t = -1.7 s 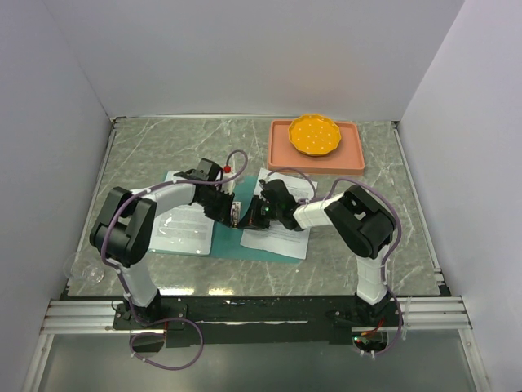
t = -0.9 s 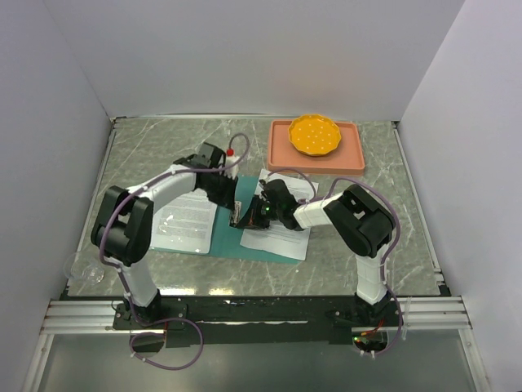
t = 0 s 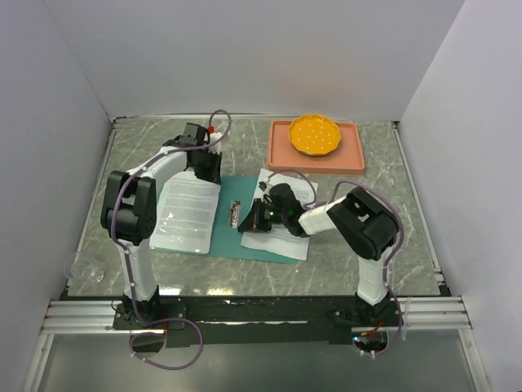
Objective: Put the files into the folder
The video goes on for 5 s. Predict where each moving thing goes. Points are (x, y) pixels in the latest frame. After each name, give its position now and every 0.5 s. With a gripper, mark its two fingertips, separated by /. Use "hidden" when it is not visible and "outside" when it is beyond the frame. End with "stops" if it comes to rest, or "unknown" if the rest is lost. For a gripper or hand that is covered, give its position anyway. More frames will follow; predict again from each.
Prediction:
printed white paper sheets: (281, 214) (281, 214) (281, 213) (279, 212) (277, 210) (277, 210) (277, 210) (276, 210) (271, 209) (264, 210) (261, 211)
robot's left gripper: (220, 183)/(221, 183) (201, 188)/(204, 189) (194, 200)/(198, 201) (192, 199)/(195, 201) (187, 201)/(191, 203) (192, 187)/(196, 189) (217, 195)/(221, 197) (220, 195)/(223, 196) (222, 203)/(225, 205) stops
robot's right gripper: (238, 229)/(238, 229) (218, 213)/(218, 213) (220, 213)/(220, 213) (225, 191)/(225, 191) (232, 185)/(248, 186) (288, 207)/(311, 214) (299, 218)/(315, 224) (300, 223)/(307, 227) (298, 227)/(298, 227) (291, 224)/(291, 224) (290, 222)/(290, 222)

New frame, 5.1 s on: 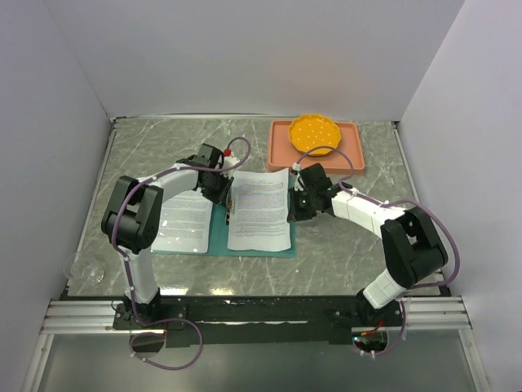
robot's left gripper: (222, 203)/(225, 204) (221, 202)/(225, 204) (219, 199)/(222, 201) (203, 193)/(207, 195) (195, 200)/(199, 202) (195, 203)/(198, 205) (194, 203)/(198, 205) (194, 203)/(197, 204) (193, 203)/(196, 204) (192, 203)/(195, 205) (186, 189)/(202, 196)
robot's right gripper: (288, 220)/(288, 220) (284, 223)/(289, 222) (282, 220)/(297, 218) (254, 184)/(261, 184) (229, 179)/(237, 181) (224, 183)/(230, 185) (222, 185)/(228, 187) (217, 190)/(223, 193) (215, 195)/(220, 197) (213, 198)/(218, 199) (221, 193)/(221, 193)

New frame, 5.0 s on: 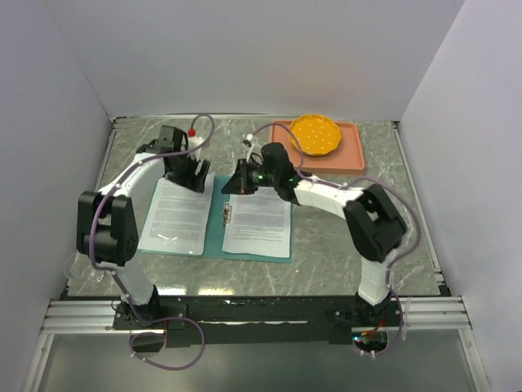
robot's left gripper: (186, 184)/(204, 191) (218, 181)/(238, 190) (219, 178)/(241, 185) (223, 185)/(244, 193) (222, 185)/(243, 193) stops
robot's right gripper: (222, 191)/(222, 191) (243, 202)/(243, 202) (235, 196)/(235, 196) (224, 197)/(224, 197) (218, 204)/(218, 204) (215, 209)/(215, 209) (214, 213)/(214, 213) (214, 215)/(214, 215) stops

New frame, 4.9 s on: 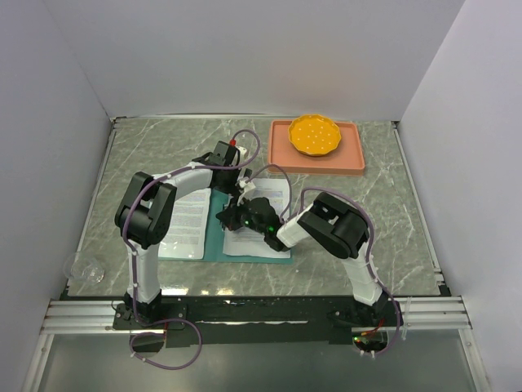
robot's right gripper: (217, 217)/(217, 217) (218, 216)/(218, 216) (220, 214)/(220, 214) (219, 215)/(219, 215) (218, 217)/(218, 217) (216, 220)/(216, 220) (216, 220)/(216, 220) (214, 221)/(214, 221) (207, 236)/(207, 236) (207, 237)/(207, 237) (224, 210)/(225, 209)

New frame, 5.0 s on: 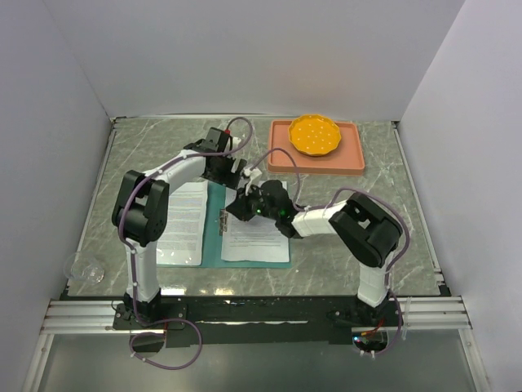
robot's left gripper: (215, 181)/(237, 189) (214, 184)/(235, 191) (213, 195)/(235, 204) stops
robot's right gripper: (225, 209)/(227, 208) (224, 208)/(225, 208) (208, 214)/(208, 214) (206, 215)/(206, 215) (206, 223)/(206, 223) (208, 227)/(208, 227) (208, 228)/(208, 228) (209, 229)/(209, 229) stops

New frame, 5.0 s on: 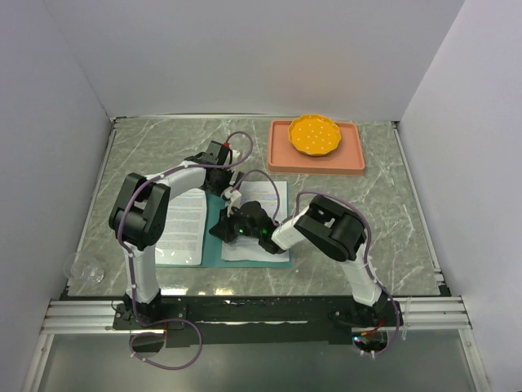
teal folder with metal clip: (214, 224) (214, 224) (214, 224) (214, 224) (214, 224) (214, 224) (214, 224) (213, 225) (215, 225) (218, 224) (227, 222)
printed white paper sheets: (256, 221) (256, 221) (256, 221) (256, 221) (256, 221) (256, 221) (256, 221) (254, 221) (255, 216) (258, 213) (267, 217)
robot's left gripper: (212, 192)/(234, 201) (212, 192)/(233, 200) (212, 191)/(233, 200) (216, 177)/(237, 186) (185, 161)/(208, 165) (146, 197)/(166, 195) (146, 214)/(164, 213) (135, 215)/(153, 215) (138, 214)/(155, 214) (132, 221)/(149, 219) (140, 226)/(155, 223)
robot's right gripper: (212, 231)/(212, 231) (209, 228)/(209, 228) (208, 227)/(208, 227) (209, 215)/(213, 213) (198, 205)/(210, 199) (218, 222)/(240, 215) (212, 218)/(229, 213) (217, 225)/(226, 223) (221, 226)/(222, 225) (225, 225)/(226, 225) (235, 224)/(235, 224)

